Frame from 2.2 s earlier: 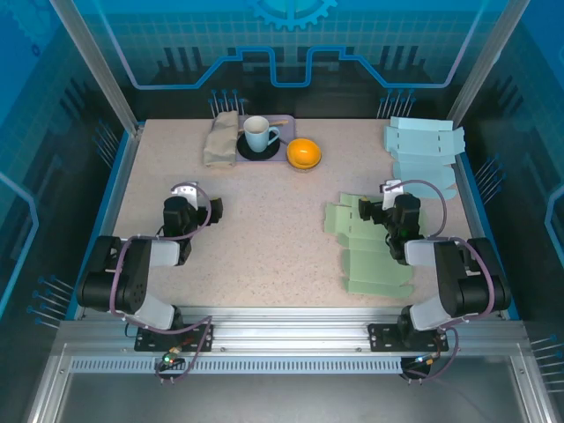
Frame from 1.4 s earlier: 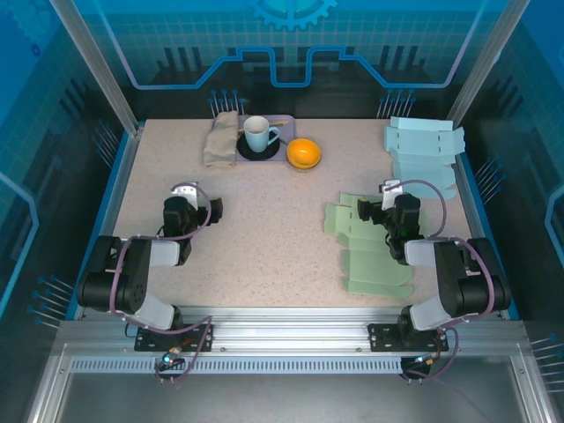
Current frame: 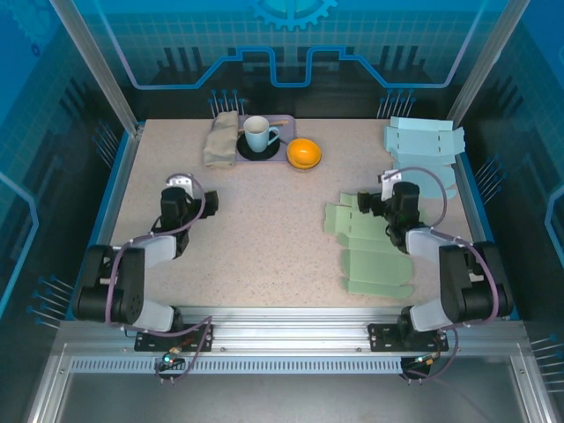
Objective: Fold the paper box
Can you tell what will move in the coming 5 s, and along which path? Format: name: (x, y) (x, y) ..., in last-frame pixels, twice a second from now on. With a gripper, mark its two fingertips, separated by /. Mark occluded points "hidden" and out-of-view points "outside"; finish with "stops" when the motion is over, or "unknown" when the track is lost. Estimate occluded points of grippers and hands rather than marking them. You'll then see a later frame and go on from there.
green paper box: (375, 241) (375, 241) (375, 241) (375, 241) (374, 242) (353, 224) (309, 207) (284, 204) (280, 213) (279, 218) (279, 219)
robot's left gripper: (181, 195)/(210, 193) (191, 189)/(215, 174) (291, 206)/(317, 205) (312, 218)/(330, 219) (327, 217)/(334, 218) (317, 204)/(317, 204) (268, 179)/(268, 179) (249, 179)/(249, 179) (244, 193)/(244, 193) stops
robot's right gripper: (364, 192)/(394, 188) (379, 181)/(411, 188) (372, 219)/(401, 229) (369, 217)/(398, 226) (373, 201)/(401, 209) (366, 177)/(392, 179) (323, 160)/(332, 143) (316, 183)/(317, 165) (313, 176)/(313, 161) (306, 186)/(305, 176) (308, 187)/(307, 180)

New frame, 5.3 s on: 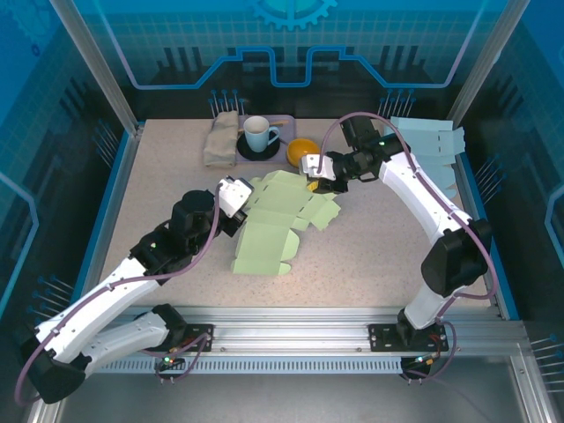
green paper box: (279, 219) (283, 221) (287, 223) (285, 223) (280, 225) (279, 222) (290, 219) (292, 221) (289, 222) (286, 220) (295, 228)
robot's left gripper: (243, 193)/(243, 193) (239, 190)/(245, 194) (236, 164)/(250, 175) (255, 177)/(269, 194) (263, 179)/(277, 197) (247, 172)/(265, 187) (241, 202)/(255, 205) (260, 206)/(274, 209) (249, 200)/(267, 204) (260, 205)/(276, 208) (265, 209)/(280, 209)
robot's right gripper: (309, 188)/(308, 182) (310, 184)/(310, 184) (313, 183)/(313, 183) (312, 184)/(312, 184) (310, 191)/(310, 191) (310, 187)/(310, 187) (315, 187)/(315, 187) (319, 194)/(319, 194) (317, 194)/(317, 194) (316, 192)/(316, 192) (318, 199)/(318, 199)

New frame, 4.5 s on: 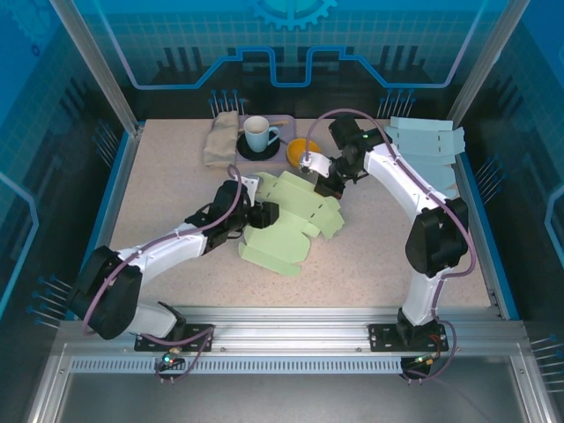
green paper box: (286, 220) (295, 228) (302, 233) (304, 236) (304, 237) (303, 233) (301, 229) (300, 231) (304, 236) (305, 235) (301, 220)
robot's left gripper: (259, 205)/(276, 208) (265, 209)/(281, 209) (229, 195)/(246, 195) (220, 226)/(233, 225) (238, 228)/(251, 229) (247, 231)/(259, 233) (253, 229)/(264, 233) (251, 224)/(263, 228) (258, 225)/(269, 229) (258, 222)/(269, 226) (238, 213)/(250, 215)
robot's right gripper: (316, 192)/(316, 192) (318, 199)/(318, 199) (317, 197)/(317, 197) (313, 196)/(313, 196) (310, 200)/(310, 200) (311, 200)/(311, 200) (305, 191)/(305, 191) (304, 195)/(304, 195) (303, 198)/(303, 198) (306, 195)/(306, 195) (308, 188)/(308, 188)

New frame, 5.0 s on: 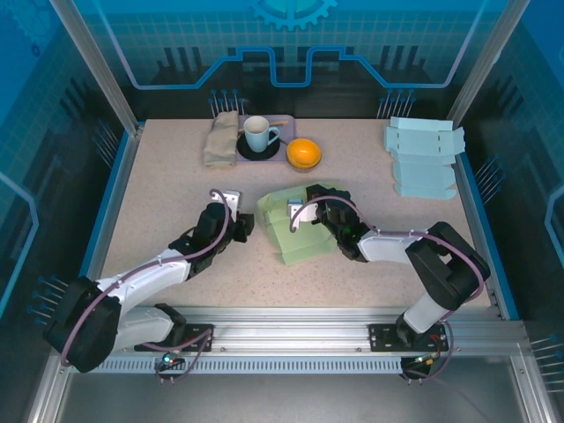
robot's left gripper: (238, 213)/(250, 215) (238, 221)/(250, 223) (247, 224)/(258, 228) (258, 220)/(268, 224) (258, 214)/(269, 218) (269, 213)/(279, 218) (269, 211)/(282, 216) (272, 206)/(281, 209) (274, 203)/(283, 207) (273, 206)/(284, 211) (272, 208)/(284, 213)

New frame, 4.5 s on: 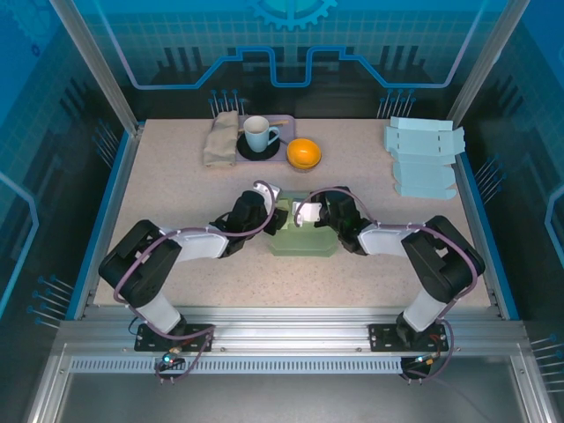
green paper box: (305, 223) (300, 226) (295, 229) (291, 232) (290, 239) (289, 250) (290, 249) (291, 245) (292, 240) (292, 232) (292, 228)
robot's left gripper: (273, 206)/(284, 211) (272, 208)/(284, 213) (270, 205)/(277, 207) (264, 203)/(267, 204) (264, 211)/(266, 212) (271, 217)/(274, 218) (273, 216)/(276, 217) (273, 216)/(274, 217) (270, 213)/(272, 214) (264, 211)/(266, 211) (267, 207)/(268, 207)
robot's right gripper: (310, 196)/(310, 196) (310, 198)/(310, 198) (309, 198)/(309, 198) (308, 205)/(311, 195) (312, 185)/(320, 174) (310, 217)/(318, 209) (308, 226)/(316, 219) (308, 223)/(316, 216) (312, 218)/(322, 211) (314, 193)/(330, 190) (307, 193)/(322, 196)

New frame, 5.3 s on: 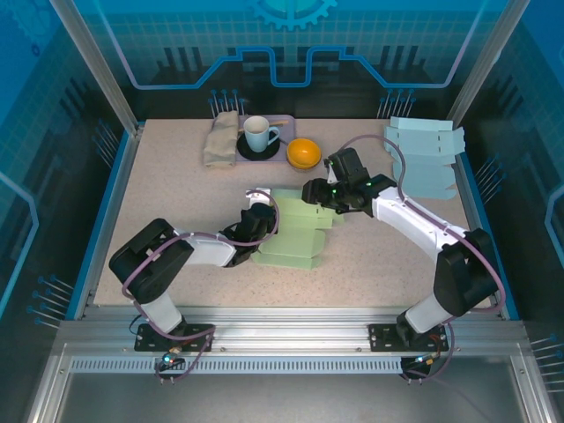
green paper box: (293, 226) (293, 225) (293, 223) (294, 222) (295, 221) (296, 220) (296, 220) (295, 217) (297, 211) (302, 207) (304, 215)
robot's right gripper: (306, 195)/(321, 199) (299, 192)/(311, 198) (318, 187)/(329, 192) (326, 208)/(332, 208) (335, 215)/(339, 215) (325, 210)/(328, 211) (325, 212)/(337, 216) (318, 212)/(327, 215) (312, 206)/(322, 207) (316, 209)/(327, 207) (335, 207)/(348, 206)

